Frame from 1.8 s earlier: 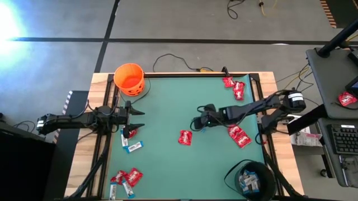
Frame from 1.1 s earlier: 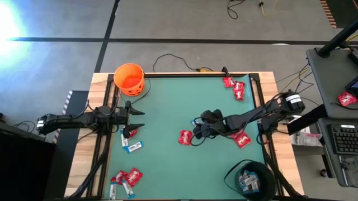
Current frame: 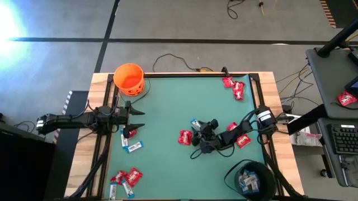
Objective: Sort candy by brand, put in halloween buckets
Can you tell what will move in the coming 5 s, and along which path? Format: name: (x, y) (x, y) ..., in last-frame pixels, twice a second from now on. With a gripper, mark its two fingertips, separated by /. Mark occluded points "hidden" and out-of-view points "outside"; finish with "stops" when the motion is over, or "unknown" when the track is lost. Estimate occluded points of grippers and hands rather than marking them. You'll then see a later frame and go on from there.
blue and white candy bar: (197, 126) (197, 126) (197, 126) (201, 124) hidden hidden hidden hidden (253, 185) stops
robot's right gripper: (194, 129)/(199, 124) (196, 128)/(199, 125) (195, 127)/(198, 125) (199, 125)/(201, 122) (227, 158)/(229, 156) (256, 180)/(259, 177) (253, 185)/(258, 180) (251, 181)/(253, 172) (237, 154)/(236, 145) (234, 121)/(237, 113) (236, 115)/(238, 106)

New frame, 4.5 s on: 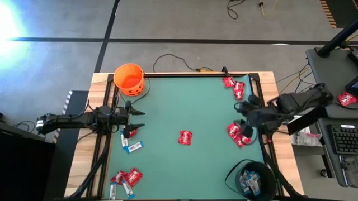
red candy packet: (185, 137) (185, 137) (185, 137) (185, 137) (185, 137) (185, 137) (182, 133) (174, 121) (169, 114) (164, 108) (164, 108)
robot's right gripper: (234, 121)/(237, 113) (236, 115)/(238, 106) (253, 114)/(255, 105) (242, 126)/(241, 117) (231, 129)/(232, 122) (205, 142)/(205, 135) (184, 151)/(185, 144) (170, 128)/(171, 121) (165, 117)/(168, 110) (189, 130)/(191, 123) (195, 139)/(194, 131)

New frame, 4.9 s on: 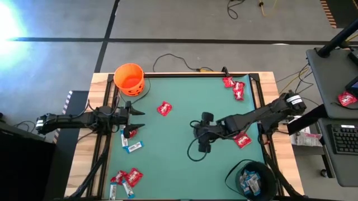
robot's left gripper: (146, 115)/(145, 124) (146, 115)/(145, 125) (146, 115)/(145, 125) (146, 115)/(145, 125) (146, 115)/(145, 125) (146, 115)/(145, 125) (146, 115)/(145, 125) (146, 115)/(145, 125) (145, 111)/(146, 121) (139, 97)/(139, 98) (147, 102)/(144, 105)
robot's right gripper: (195, 136)/(196, 129) (192, 138)/(191, 131) (194, 138)/(194, 130) (201, 137)/(201, 130) (202, 135)/(202, 128) (196, 134)/(197, 127) (196, 133)/(197, 126) (184, 136)/(185, 129) (192, 136)/(193, 129) (196, 127)/(197, 120) (198, 125)/(200, 118)

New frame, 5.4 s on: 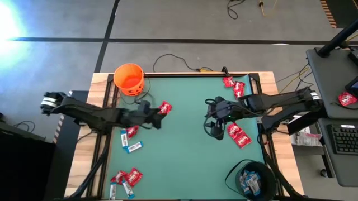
red candy packet: (164, 108) (164, 109) (164, 109) hidden hidden hidden (129, 74) (130, 79) (132, 83) stops
robot's left gripper: (162, 109)/(167, 113) (163, 106)/(171, 109) (161, 107)/(169, 110) (161, 111)/(163, 112) (161, 99)/(161, 99) (133, 66)/(133, 66) (132, 74)/(132, 74) (132, 77)/(133, 77) (127, 70)/(135, 72) (142, 98)/(151, 104) (128, 127)/(137, 132)
robot's right gripper: (204, 125)/(205, 118) (209, 129)/(211, 122) (215, 132)/(217, 125) (220, 124)/(223, 117) (222, 116)/(226, 110) (218, 121)/(221, 114) (220, 138)/(220, 133) (222, 138)/(223, 132) (231, 136)/(232, 129) (229, 130)/(231, 123) (230, 134)/(232, 126)

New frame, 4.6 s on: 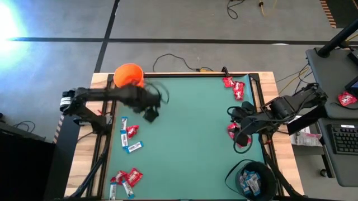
red candy packet: (132, 131) (131, 131) (131, 131) hidden hidden hidden hidden (133, 83) stops
robot's left gripper: (138, 107)/(147, 114) (131, 128)/(140, 133) (131, 130)/(137, 133) (136, 127)/(136, 127) (149, 111)/(149, 111) (129, 74)/(130, 74) (132, 77)/(133, 77) (130, 78)/(135, 78) (145, 78)/(154, 81) (159, 129)/(165, 137) (143, 135)/(147, 145)
robot's right gripper: (229, 130)/(231, 123) (230, 134)/(232, 126) (229, 134)/(232, 126) (231, 130)/(232, 123) (230, 131)/(230, 122) (233, 130)/(231, 121) (231, 115)/(231, 105) (229, 109)/(229, 97) (227, 121)/(231, 113) (244, 135)/(249, 130) (243, 138)/(246, 135)

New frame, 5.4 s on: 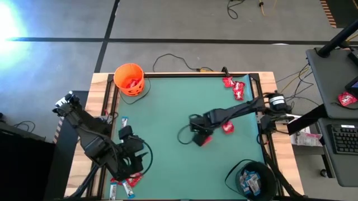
red candy packet: (204, 138) (194, 136) (194, 136) hidden hidden hidden hidden hidden hidden (132, 83) (133, 82)
robot's left gripper: (145, 141)/(148, 152) (165, 141)/(168, 151) (191, 134)/(193, 143) (196, 133)/(199, 141) (192, 130)/(195, 139) (189, 124)/(190, 126) (164, 87)/(164, 87) (129, 73)/(130, 73) (128, 80)/(131, 82) (126, 74)/(135, 76) (153, 104)/(159, 110)
robot's right gripper: (203, 135)/(205, 133) (205, 125)/(206, 122) (221, 113)/(224, 107) (227, 112)/(229, 101) (226, 115)/(229, 103) (226, 102)/(230, 92) (219, 94)/(225, 85) (212, 96)/(218, 87) (217, 98)/(224, 89) (218, 112)/(225, 103) (229, 124)/(236, 117)

